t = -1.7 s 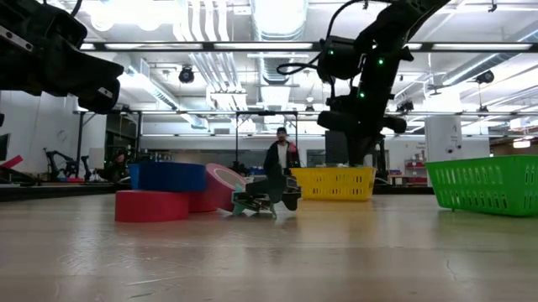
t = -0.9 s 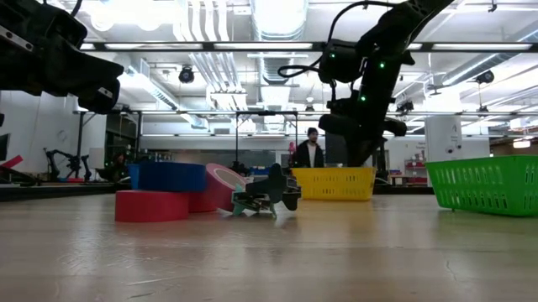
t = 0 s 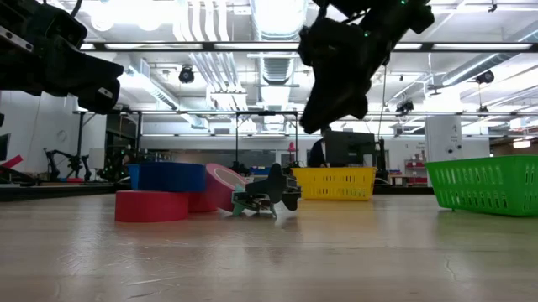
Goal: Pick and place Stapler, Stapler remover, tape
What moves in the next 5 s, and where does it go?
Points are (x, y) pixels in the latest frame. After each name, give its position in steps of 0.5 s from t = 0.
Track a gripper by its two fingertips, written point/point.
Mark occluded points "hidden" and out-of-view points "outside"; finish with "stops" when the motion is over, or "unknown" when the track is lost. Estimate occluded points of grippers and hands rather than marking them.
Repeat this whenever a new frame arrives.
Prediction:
black staple remover: (274, 187) (274, 187) (269, 188) (262, 188) (256, 186) (273, 155) (324, 122) (328, 142) (332, 161) (334, 174) (334, 181)
mint green staple remover: (253, 202) (253, 202) (249, 201) (244, 200) (241, 200) (246, 200) stops
robot's left gripper: (118, 86)/(117, 85) (118, 87)/(117, 86) (118, 88)/(117, 87) (118, 92)/(116, 92) (118, 92)/(116, 91) (117, 94)/(116, 93) (117, 97)/(116, 97) stops
robot's right gripper: (305, 128)/(308, 133) (286, 166)/(290, 170) (291, 186)/(294, 189) (289, 192)/(291, 193) (286, 188)/(286, 188) (297, 155)/(297, 155) (336, 122)/(336, 122) (341, 142)/(341, 142) (336, 163)/(336, 163) (334, 167)/(334, 167) (333, 168)/(334, 168)

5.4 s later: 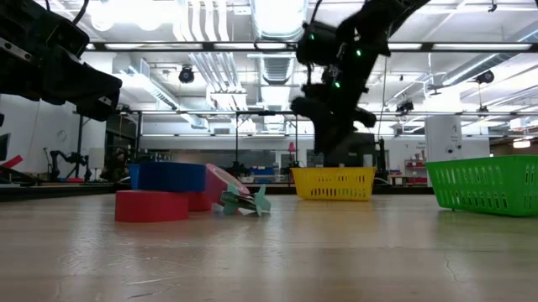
mint green staple remover: (246, 200) (246, 200) (246, 200) (246, 200) (252, 198) (265, 200) (267, 198) (271, 152) (300, 120) (315, 122) (325, 138)
robot's right gripper: (318, 155)/(325, 155) (285, 133)/(287, 132) (270, 162)/(264, 157) (259, 196)/(254, 189) (264, 196)/(261, 193) (273, 201)/(269, 197) (271, 199)/(271, 198) (263, 146)/(263, 146) (296, 108)/(296, 108) (309, 115)/(309, 115) (316, 133)/(316, 133)

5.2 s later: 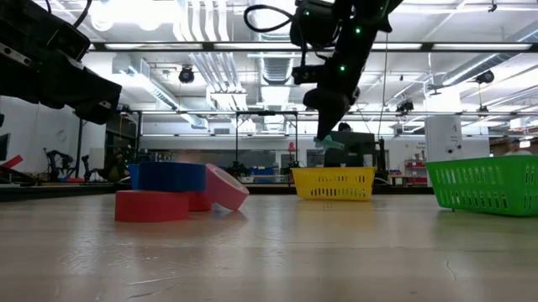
mint green staple remover: (329, 143) (333, 155) (331, 167) (333, 179) hidden hidden hidden hidden hidden hidden hidden
robot's left gripper: (116, 105)/(114, 104) (116, 105)/(114, 104) (116, 105)/(114, 104) (116, 105)/(114, 104) (116, 105)/(114, 104) (116, 105)/(114, 104) (115, 107)/(114, 106) (115, 108)/(114, 107) (115, 108)/(114, 108) (119, 108)/(118, 107) (131, 37)/(130, 35)
robot's right gripper: (321, 138)/(321, 138) (327, 150)/(327, 150) (325, 163)/(325, 163) (330, 171)/(330, 171) (320, 165)/(325, 162) (302, 128)/(303, 129) (322, 48)/(322, 48) (394, 30)/(394, 30) (421, 22)/(421, 22) (427, 26)/(427, 26) (435, 34)/(435, 34)

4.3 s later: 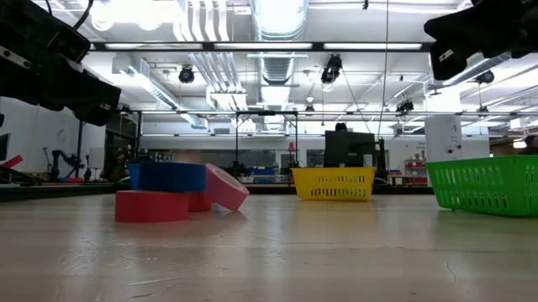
pinkish red tape roll: (224, 187) (224, 187) (224, 187) (224, 187) (224, 187) (224, 187) (224, 187) (219, 188) (213, 188) (213, 183) (218, 112)
robot's left gripper: (115, 108)/(114, 108) (128, 55)/(127, 54) (150, 56)/(148, 49) (203, 88)/(212, 57) (228, 131)/(245, 104) (203, 171)/(225, 151) (211, 159)/(232, 144) (224, 163)/(244, 158) (209, 174)/(221, 178) (214, 173)/(217, 174) (215, 112)/(218, 112)
robot's right gripper: (424, 29)/(424, 29) (437, 24)/(437, 24) (436, 45)/(436, 45) (438, 54)/(438, 54) (440, 65)/(440, 65) (440, 66)/(440, 66) (440, 67)/(440, 67) (440, 70)/(440, 70) (440, 75)/(440, 75) stops

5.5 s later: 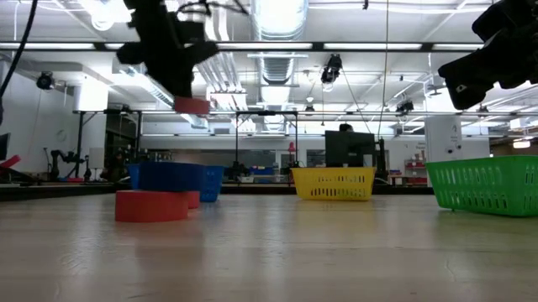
pinkish red tape roll: (192, 106) (197, 135) (202, 164) hidden hidden hidden hidden hidden hidden hidden hidden
robot's left gripper: (186, 102)/(189, 102) (188, 148)/(192, 147) (195, 165)/(199, 164) (195, 188)/(200, 187) (198, 188)/(203, 187) (201, 180)/(215, 178) (225, 138)/(236, 130) (211, 119)/(207, 106) (197, 130)/(190, 120) (185, 162)/(180, 157) (187, 166)/(184, 160)

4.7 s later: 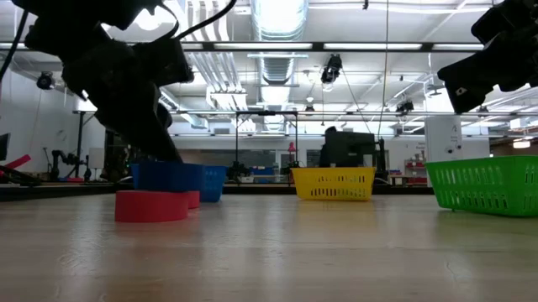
blue tape roll: (172, 177) (168, 176) (165, 176) (180, 165) (205, 147) (216, 143) (205, 160) (199, 167) (189, 174) hidden hidden
red tape roll: (152, 206) (152, 206) (152, 206) (158, 206) (167, 205) (172, 205) stops
robot's left gripper: (191, 160)/(186, 153) (187, 165)/(183, 160) (184, 167)/(183, 162) (189, 168)/(188, 165) (233, 131)/(234, 130) (204, 126)/(207, 126) (191, 157)/(194, 157) (193, 166)/(197, 165) (196, 168)/(200, 167) (199, 178)/(203, 177) (204, 175)/(209, 173)

